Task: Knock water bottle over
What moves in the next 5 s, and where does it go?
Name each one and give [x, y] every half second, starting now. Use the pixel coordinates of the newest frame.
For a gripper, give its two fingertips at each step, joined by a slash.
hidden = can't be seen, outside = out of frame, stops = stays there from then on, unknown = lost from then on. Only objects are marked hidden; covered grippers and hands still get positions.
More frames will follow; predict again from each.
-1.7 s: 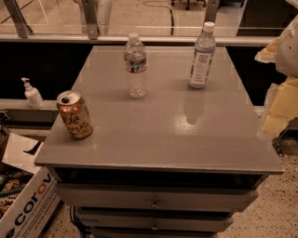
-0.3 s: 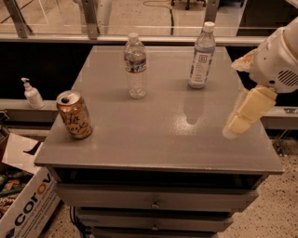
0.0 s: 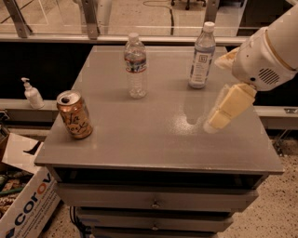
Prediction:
robot gripper with yellow fingers: [208, 129]/[216, 62] [194, 125]/[200, 62] [188, 124]/[194, 62] [174, 129]/[189, 69] [159, 125]/[182, 69] [145, 116]/[172, 65] [133, 106]/[163, 60] [122, 96]/[153, 55] [114, 86]/[142, 50] [112, 76]/[132, 54] [125, 70]/[137, 56]

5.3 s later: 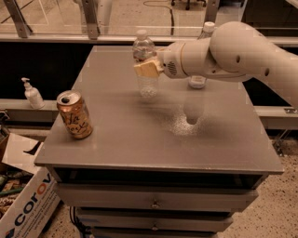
clear water bottle with red and blue label: [145, 65] [155, 52] [164, 53] [171, 64] [177, 81] [176, 93] [174, 102] [170, 107] [166, 109] [166, 113] [174, 119]
robot gripper with yellow fingers: [135, 67]/[145, 54] [144, 59]/[153, 45] [154, 61]/[160, 47] [163, 74]/[167, 58] [171, 93]/[172, 75] [173, 106]/[173, 88] [173, 115]/[171, 97] [171, 119]/[166, 101] [168, 122]/[161, 104] [171, 130]/[154, 99] [180, 141]/[143, 86]

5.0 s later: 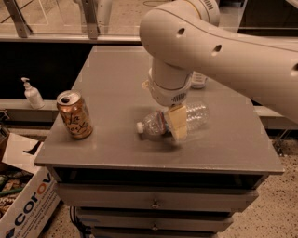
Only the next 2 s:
clear water bottle with red and blue label: [174, 119] [178, 123] stops
robot gripper with yellow fingers: [180, 141]/[143, 86] [181, 142]/[149, 86] [184, 141]/[159, 86] [187, 140]/[171, 86] [190, 138]/[183, 86]

